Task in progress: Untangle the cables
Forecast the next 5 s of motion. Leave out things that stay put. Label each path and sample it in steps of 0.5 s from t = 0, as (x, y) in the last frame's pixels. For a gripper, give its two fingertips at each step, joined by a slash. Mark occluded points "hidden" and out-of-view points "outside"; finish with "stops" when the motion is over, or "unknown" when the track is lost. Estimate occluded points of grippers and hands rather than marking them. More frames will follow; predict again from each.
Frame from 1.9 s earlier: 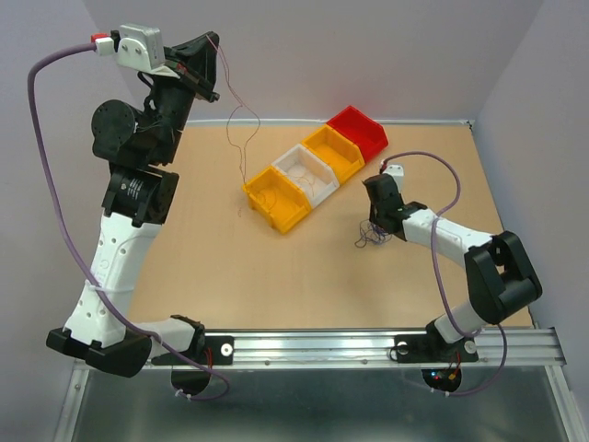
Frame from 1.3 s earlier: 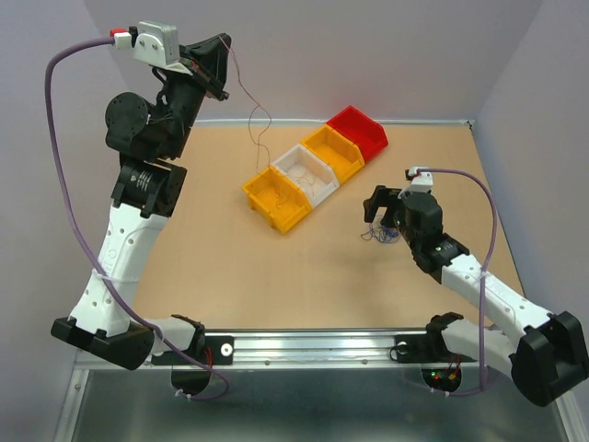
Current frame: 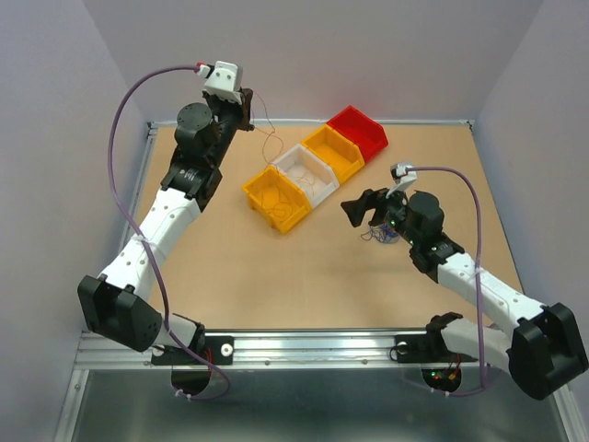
thin red-orange wire: (273, 160) (272, 162) (271, 164) (271, 166) (270, 167) (269, 170) (270, 172) (284, 174) (289, 184) (291, 194) (289, 199)
robot's left gripper: (251, 90)/(251, 90) (246, 102)/(246, 102) (246, 107)/(246, 107) (242, 105)/(242, 105) (234, 123)/(234, 123) (214, 133)/(214, 133) (198, 135)/(198, 135) (222, 133)/(222, 133) (252, 157)/(252, 157) (270, 191)/(270, 191) (264, 194)/(267, 200)
robot's right gripper: (341, 203)/(365, 195) (294, 195)/(310, 182) (260, 181)/(276, 170) (255, 177)/(255, 177) (273, 188)/(273, 188) (293, 189)/(293, 189) (300, 184)/(300, 184) (302, 185)/(302, 185) (304, 186)/(304, 186) (301, 190)/(301, 190) (298, 192)/(298, 192)

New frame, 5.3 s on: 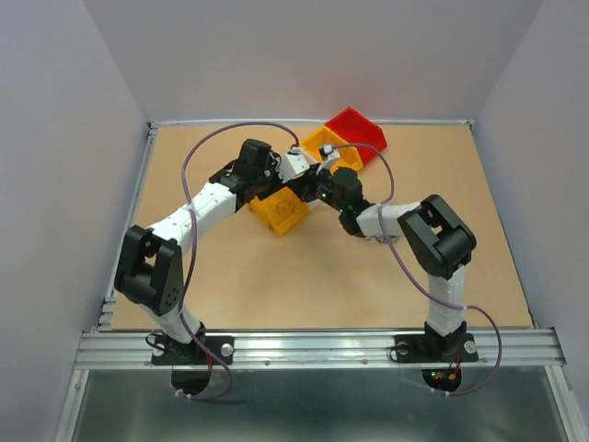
thin red-orange wire: (285, 201) hidden hidden hidden hidden (278, 196) stops
robot's left gripper: (266, 176)/(271, 187) (254, 162)/(262, 172) (251, 166)/(260, 175) (254, 172)/(257, 175) (252, 172)/(254, 174) (252, 173)/(254, 175) (254, 174)/(256, 176) (253, 169)/(259, 174) (249, 153)/(263, 163) (264, 172)/(264, 172) (260, 174)/(262, 175)
robot's right gripper: (285, 183)/(285, 183) (273, 201)/(273, 201) (273, 200)/(273, 200) (271, 194)/(271, 194) (264, 193)/(264, 193) (261, 186)/(268, 184) (274, 194)/(288, 190) (296, 191)/(317, 186) (323, 186)/(346, 184) stops

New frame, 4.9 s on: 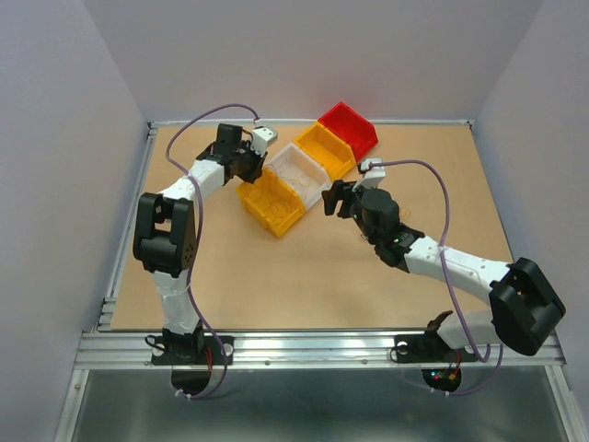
robot's left gripper: (260, 173)/(261, 174) (259, 173)/(264, 177) (261, 172)/(262, 172) (264, 175)/(264, 175) (272, 191)/(272, 191) (263, 200)/(263, 200) (263, 179)/(268, 185) stops
robot's right gripper: (324, 190)/(347, 187) (324, 190)/(346, 187) (324, 190)/(346, 188) (324, 191)/(346, 188) (335, 187)/(357, 186) (355, 188)/(379, 191) (358, 211)/(385, 215) (317, 196)/(335, 191) (284, 190)/(296, 182) (284, 187)/(293, 181) (284, 185)/(289, 182)

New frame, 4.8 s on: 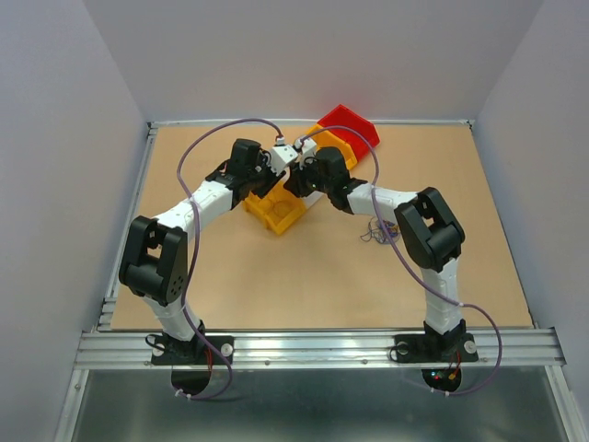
robot's left gripper: (266, 178)/(273, 186) (268, 182)/(275, 190) (273, 191)/(276, 194) (266, 189)/(266, 189) (261, 185)/(261, 185) (259, 192)/(259, 192) (256, 198)/(256, 198) (252, 174)/(259, 180) (266, 182)/(277, 196) (267, 199)/(267, 199) (264, 205)/(264, 205)
robot's right gripper: (285, 185)/(289, 182) (284, 186)/(288, 183) (282, 188)/(285, 186) (284, 184)/(284, 184) (293, 174)/(293, 174) (311, 175)/(311, 175) (297, 183)/(297, 183) stops

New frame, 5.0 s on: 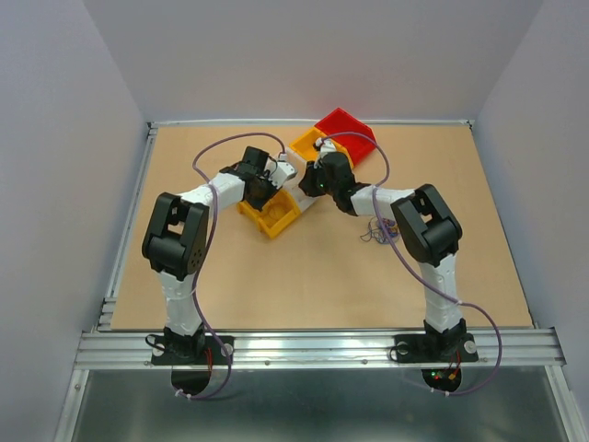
tangled bundle of coloured wires: (383, 230) (383, 230) (383, 230) (383, 230) (383, 230) (382, 229) (367, 232) (342, 248) (337, 246) (341, 245) (343, 244)
thin red-orange wire: (390, 222) (390, 222) (390, 222) (390, 222) (390, 221) (382, 217) (360, 222) (332, 242) (326, 243) (329, 241) (331, 239)
robot's left gripper: (264, 205)/(264, 205) (258, 179)/(267, 189) (246, 167)/(268, 189) (246, 159)/(270, 181) (247, 158)/(271, 181) (249, 159)/(273, 182) (289, 196)/(301, 227) (306, 211)/(313, 242) (312, 218)/(315, 251) (312, 222)/(313, 254) (309, 222)/(311, 253)
robot's right gripper: (298, 185)/(300, 185) (297, 172)/(314, 169) (373, 184)/(400, 192) (397, 199)/(415, 208) (396, 207)/(414, 215) (408, 199)/(408, 199) (348, 204)/(348, 204) (325, 225)/(325, 225) (328, 222)/(328, 222) (333, 217)/(333, 217) (337, 213)/(337, 213)

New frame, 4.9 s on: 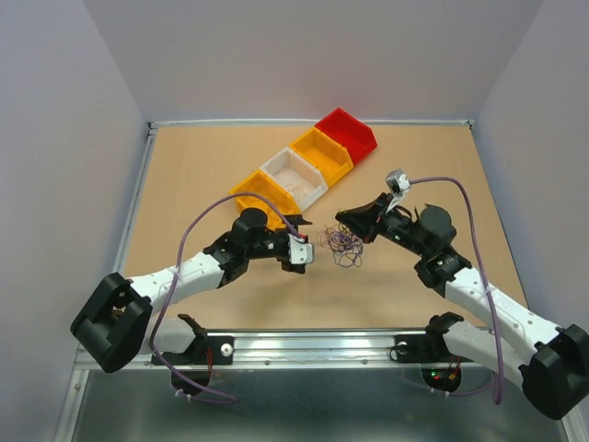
tangled bundle of coloured wires: (343, 244) (343, 242) (346, 246) (319, 258) (308, 259) (308, 244) (303, 236) (335, 231) (362, 227) (365, 231) (366, 233)
thin red-orange wire: (331, 239) (331, 238) (336, 242) (316, 257) (309, 258) (311, 224) (294, 165) (277, 127) (266, 131) (245, 131) (251, 147)
robot's left gripper: (312, 224)/(313, 255) (312, 226)/(313, 256) (322, 242)/(322, 242) (319, 239)/(319, 239) (317, 235)/(317, 235) (319, 202)/(319, 202) (282, 85)/(282, 85) (240, 81)/(240, 81) (178, 67)/(178, 67) (194, 88)/(194, 88) (230, 117)/(230, 117)
robot's right gripper: (335, 214)/(335, 214) (337, 213)/(337, 213) (346, 213)/(346, 213) (370, 210)/(395, 207) (322, 254)/(329, 232) (289, 249)/(293, 235) (290, 233)/(292, 229) (341, 208)/(341, 208) (387, 204)/(393, 205) (394, 198)/(416, 206) (347, 206)/(372, 199)

